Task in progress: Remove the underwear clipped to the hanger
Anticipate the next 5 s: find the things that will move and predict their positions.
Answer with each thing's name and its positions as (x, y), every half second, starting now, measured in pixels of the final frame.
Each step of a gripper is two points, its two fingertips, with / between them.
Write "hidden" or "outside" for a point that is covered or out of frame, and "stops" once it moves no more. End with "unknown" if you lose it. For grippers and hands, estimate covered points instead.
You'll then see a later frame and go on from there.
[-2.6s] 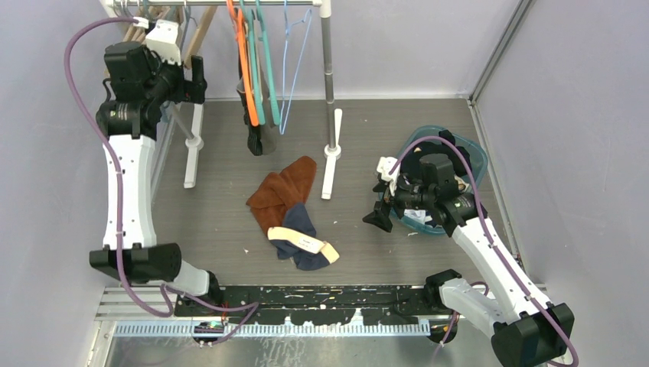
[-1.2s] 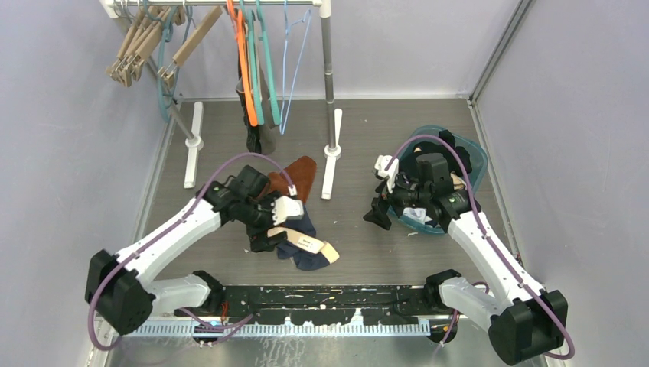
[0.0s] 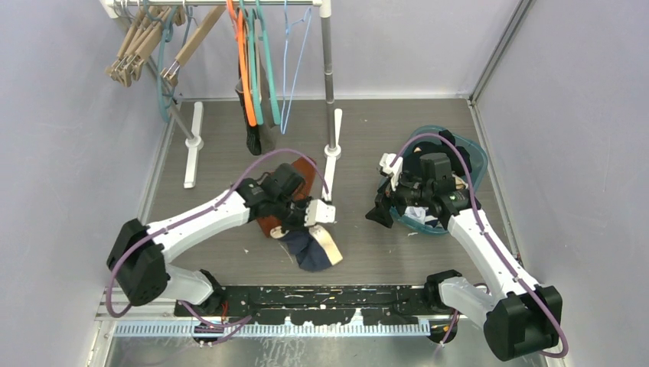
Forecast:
navy underwear with cream waistband: (308, 244) (317, 218) (320, 212) (372, 199) (432, 186) (436, 204) stops
robot's left gripper: (307, 228)/(307, 229) (315, 184)/(315, 186) (317, 190)/(318, 191) (292, 166)/(302, 191) (246, 145)/(267, 176) (224, 141)/(253, 166) (207, 132)/(241, 153) (201, 100)/(239, 113) (211, 81)/(243, 89) (216, 75)/(249, 80) (224, 80)/(247, 82)
robot's right gripper: (366, 215)/(377, 192) (346, 211)/(349, 180) (323, 208)/(323, 202) (352, 188)/(353, 187) (438, 164)/(440, 164) (436, 203)/(442, 201) (428, 197)/(457, 186) (414, 173)/(442, 157) (405, 182)/(431, 166) (404, 184)/(429, 168) (403, 187)/(427, 170)

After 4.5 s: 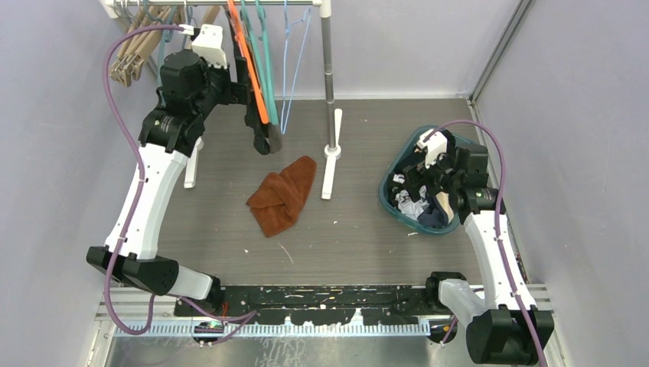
black striped underwear: (253, 99) (253, 99) (252, 98) (252, 96) (253, 94) (257, 94) (261, 95) (258, 95) (257, 94) (246, 97) (231, 97)
pink wire hanger: (243, 59) (244, 59) (243, 59) (243, 58) (243, 57) (245, 56) (246, 55) (244, 56) (243, 56) (236, 57) (222, 58)
orange hanger with olive underwear: (249, 63) (250, 63) (249, 64) (250, 63) (252, 62) (257, 61) (261, 59) (258, 60) (255, 61) (245, 63) (233, 66)
robot's left gripper: (216, 76)/(249, 80) (223, 80)/(246, 81) (216, 76)/(241, 75) (210, 68)/(237, 67) (221, 72)/(247, 71) (224, 71)/(250, 70) (227, 70)/(253, 69) (219, 63)/(246, 61) (228, 67)/(253, 65) (221, 66)/(242, 65) (213, 65)/(228, 64)
robot's right gripper: (404, 184)/(429, 168) (403, 188)/(427, 171) (402, 189)/(426, 172) (400, 192)/(423, 174) (400, 193)/(422, 175) (399, 194)/(421, 176) (399, 195)/(421, 178) stops

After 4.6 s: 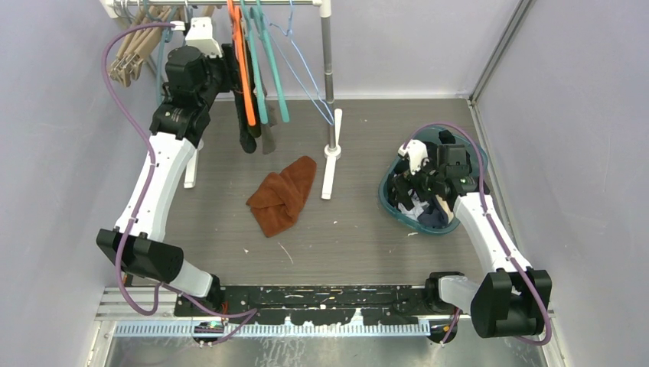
black striped underwear: (243, 97) (228, 97) (222, 97) (223, 97) (215, 104) (206, 113) (199, 126) (191, 139) (198, 132) (205, 124) (203, 120)
pink wire hanger: (234, 58) (219, 58) (212, 58) (211, 59) (207, 60) (203, 61) (199, 69) (195, 77) (198, 75) (201, 72) (196, 68)
white and metal clothes rack: (243, 86) (243, 86) (243, 86) (243, 86) (243, 87) (242, 87) (240, 94) (238, 101) stops
orange hanger with olive underwear: (243, 64) (230, 66) (224, 68) (222, 69) (220, 69) (219, 70) (215, 76) (210, 83) (215, 81) stops
robot's left gripper: (219, 66)/(239, 65) (211, 65)/(225, 64) (204, 66)/(212, 65) (215, 64)/(216, 64) (210, 58)/(211, 58) (201, 66)/(202, 66) (185, 85)/(186, 85) (192, 85)/(194, 85) (205, 79)/(206, 79) (211, 82)/(213, 82) (203, 78)/(204, 78)

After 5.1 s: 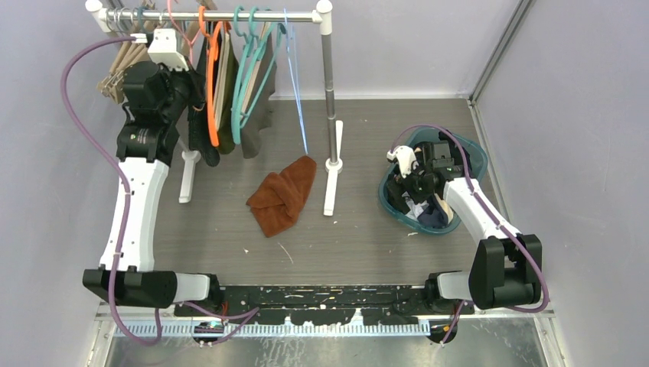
black striped underwear: (201, 120) (201, 135) (194, 167) (183, 209) (188, 245) (230, 231) (275, 199) (287, 197) (286, 209) (284, 219) (284, 224)
pink wire hanger: (194, 67) (190, 84) (189, 120) (190, 166) (212, 204) (252, 194) (280, 164) (287, 164) (289, 176) (289, 186) (288, 190)
robot's left gripper: (200, 75)/(201, 75) (192, 89)/(193, 89) (194, 120)/(195, 120) (177, 176)/(178, 176) (194, 219)/(195, 220) (232, 216)/(233, 218) (263, 182)/(264, 183) (272, 186)/(272, 187) (270, 198)/(271, 199) (270, 205)/(270, 206) (269, 210)/(270, 211)
robot's right gripper: (395, 207)/(414, 189) (395, 207)/(414, 189) (395, 208)/(414, 189) (393, 202)/(413, 183) (391, 183)/(413, 163) (381, 188)/(398, 162) (359, 198)/(365, 168) (354, 190)/(360, 168) (364, 180)/(370, 153) (352, 191)/(352, 176) (350, 187)/(349, 182)

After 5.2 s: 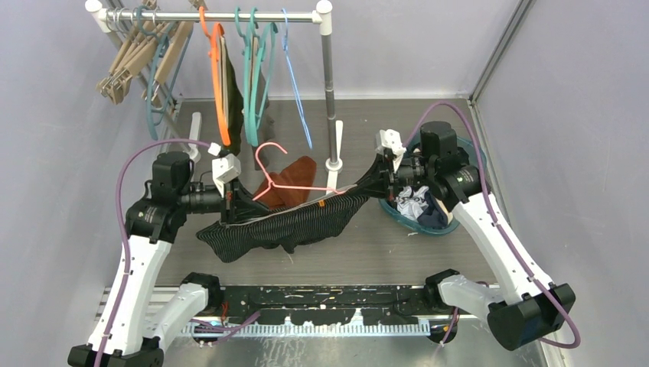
black striped underwear: (285, 225) (292, 228) (300, 223) (300, 222) (288, 230) (275, 239) (262, 247) stops
pink wire hanger: (287, 192) (292, 197) (292, 193) (292, 193) (294, 191) (296, 189) (298, 188) (278, 196) (256, 205) (216, 210) (193, 195)
robot's left gripper: (268, 209)/(269, 210) (268, 212)/(268, 213) (263, 214)/(263, 216) (263, 214)/(263, 216) (274, 207)/(274, 208) (286, 193)/(286, 194) (283, 198)/(284, 199) (274, 206)/(274, 207) (244, 214)/(245, 215) (207, 220)/(207, 221) (182, 211)/(183, 212)
robot's right gripper: (350, 190)/(350, 189) (364, 191)/(364, 190) (376, 183)/(376, 182) (376, 186)/(376, 185) (376, 191)/(376, 190) (381, 190)/(384, 183) (380, 193)/(390, 173) (381, 198)/(391, 173) (380, 202)/(391, 178) stops

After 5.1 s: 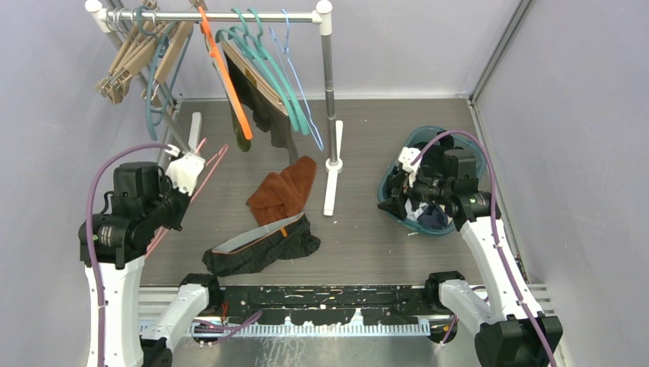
pink wire hanger: (190, 193) (178, 144) (172, 102) (169, 80) (175, 78) (187, 79) (191, 86) stops
orange hanger with olive underwear: (231, 82) (231, 81) (231, 81) (228, 82) (224, 83) (223, 84) (222, 85) stops
robot's left gripper: (181, 206)/(183, 207) (172, 161)/(174, 161) (168, 117)/(169, 118) (164, 98)/(166, 98) (175, 76)/(176, 76) (194, 82)/(195, 82) (184, 101)/(207, 104) (155, 120)/(192, 128) (193, 184)/(219, 201) (228, 225)/(239, 249) (238, 230)/(246, 254)

